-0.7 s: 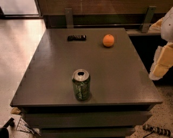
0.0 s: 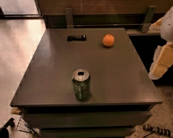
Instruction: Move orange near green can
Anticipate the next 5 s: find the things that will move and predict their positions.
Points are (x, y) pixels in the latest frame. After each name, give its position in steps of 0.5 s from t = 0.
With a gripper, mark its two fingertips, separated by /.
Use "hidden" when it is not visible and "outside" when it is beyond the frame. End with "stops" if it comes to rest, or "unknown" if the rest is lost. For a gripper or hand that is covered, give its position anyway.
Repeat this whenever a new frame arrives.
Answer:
robot gripper: (151, 77)/(150, 28) (145, 64)/(149, 21) (134, 56)/(143, 20) (121, 51)/(135, 22) (108, 46)/(127, 25) (104, 45)/(123, 27) (103, 46)/(121, 30) (102, 47)/(119, 33) (101, 47)/(117, 35) (101, 45)/(112, 36) (102, 43)/(108, 37)

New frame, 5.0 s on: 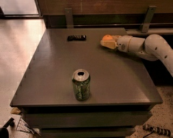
orange: (108, 41) (109, 40) (110, 38) (112, 37) (119, 36) (122, 41) (119, 60) (114, 76) (108, 87) (108, 87) (107, 87)
robot gripper: (102, 43)/(108, 37) (103, 41)/(108, 36) (104, 40)/(109, 34) (106, 39)/(112, 33) (112, 39)/(118, 31) (115, 45)/(121, 36) (112, 65)/(117, 54) (107, 82)/(112, 69) (102, 94)/(106, 80) (101, 94)/(105, 80) (100, 94)/(105, 80)

